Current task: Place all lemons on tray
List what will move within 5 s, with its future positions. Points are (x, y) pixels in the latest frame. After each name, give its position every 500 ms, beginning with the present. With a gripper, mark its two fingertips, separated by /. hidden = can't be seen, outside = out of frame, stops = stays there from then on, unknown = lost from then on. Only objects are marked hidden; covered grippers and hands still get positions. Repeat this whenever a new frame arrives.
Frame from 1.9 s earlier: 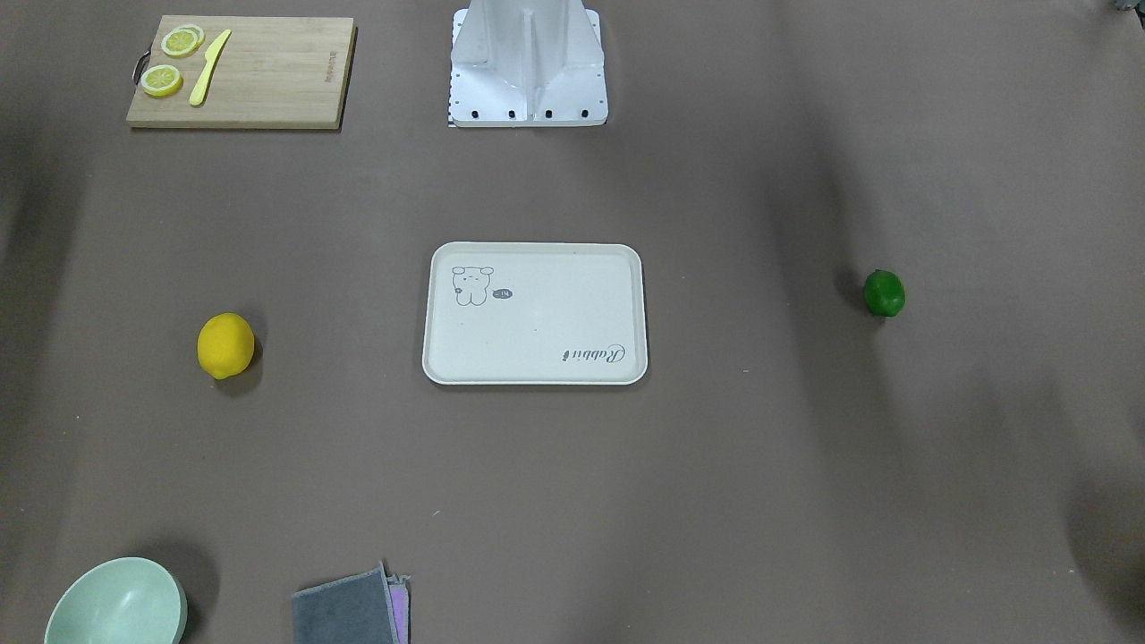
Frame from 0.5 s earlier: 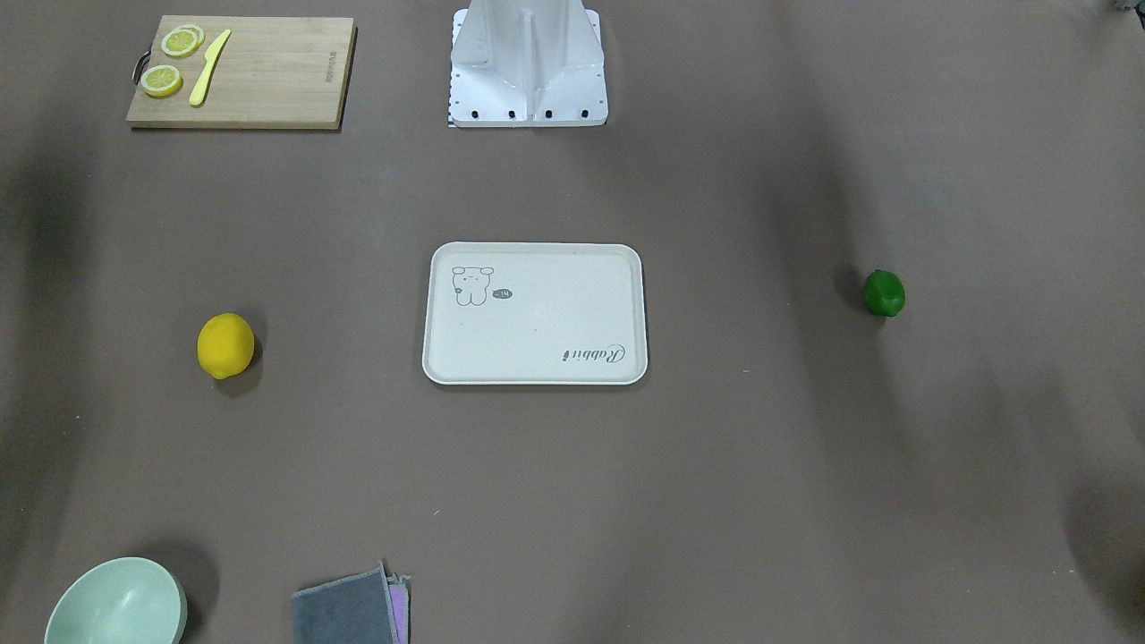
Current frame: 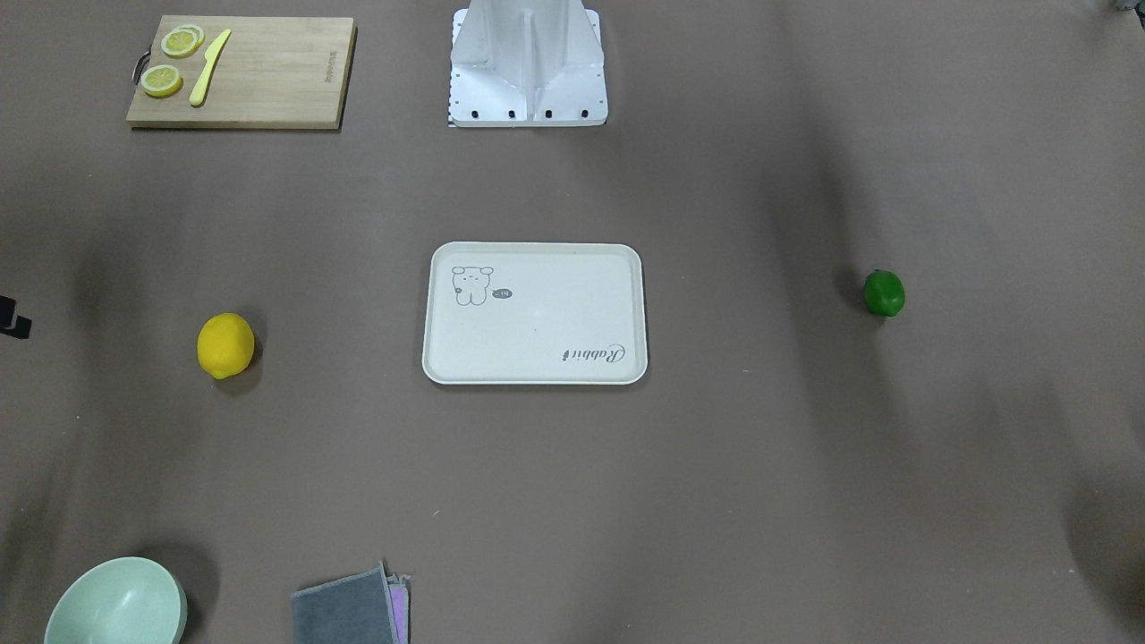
yellow lemon: (225, 345) (225, 345) (225, 345) (225, 345) (225, 345) (225, 345) (221, 344) (252, 340) (327, 331) (401, 323) (447, 316)
green lime: (884, 293) (884, 293) (884, 293) (884, 293) (884, 293) (884, 293) (885, 293) (880, 290) (869, 284) (858, 277) (822, 274)
robot's left gripper: outside outside outside/(1129, 263) (1030, 304)/(969, 304) (949, 306)/(890, 303) (942, 312)/(886, 309) (928, 309)/(871, 305) (909, 296)/(856, 293) (897, 291)/(859, 290) (876, 276)/(848, 275) (837, 275)/(807, 271)
robot's right gripper: (19, 337)/outside (139, 366)/(65, 375) (211, 377)/(141, 389) (231, 371)/(164, 382) (244, 363)/(178, 375) (255, 353)/(190, 365) (244, 346)/(189, 354) (247, 343)/(203, 350) (308, 340)/(263, 348) (412, 319)/(367, 326) (485, 316)/(442, 326)

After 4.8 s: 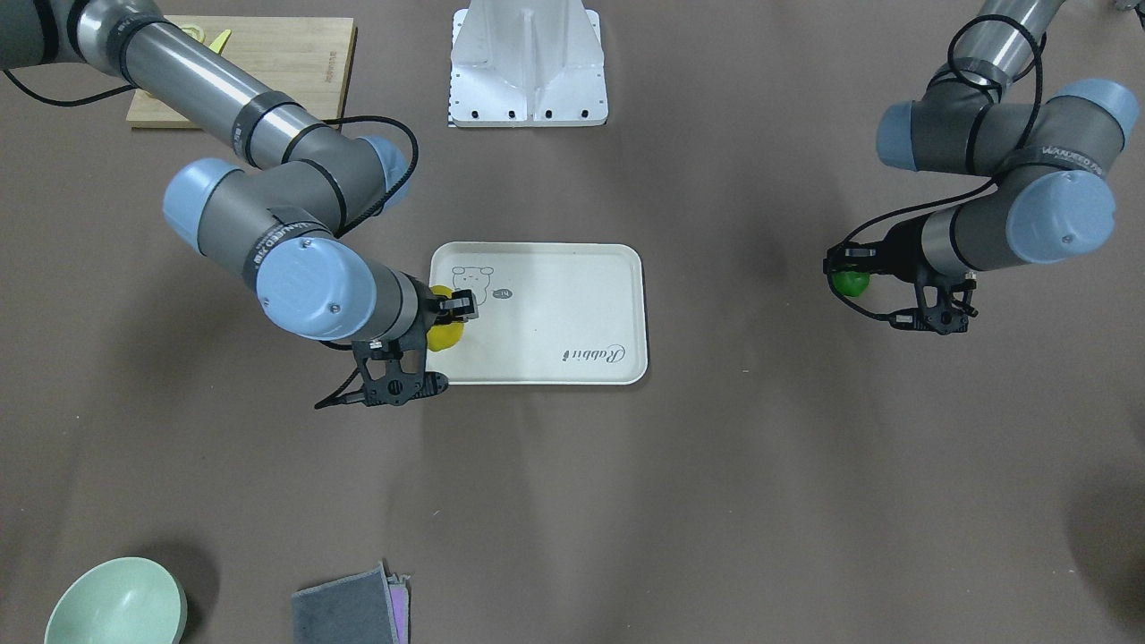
yellow lemon: (442, 318) (452, 312) (463, 307) stops
green lime: (852, 274) (785, 274) (719, 275) (663, 279) (634, 293) (604, 307) (583, 317) stops
robot's left gripper: (856, 270)/(827, 268) (810, 278)/(780, 272) (734, 274)/(704, 267) (664, 278)/(633, 271) (615, 306)/(584, 298) (607, 306)/(558, 292) (706, 331)/(646, 324) (949, 378)/(885, 380) outside/(1105, 317) outside outside
robot's right gripper: (457, 318)/(413, 326) (498, 311)/(456, 321) (493, 307)/(451, 317) (483, 300)/(442, 309) (480, 301)/(429, 312) (448, 313)/(386, 325) (357, 335)/(294, 346) (208, 346)/(147, 362) (99, 314)/(35, 330) outside outside

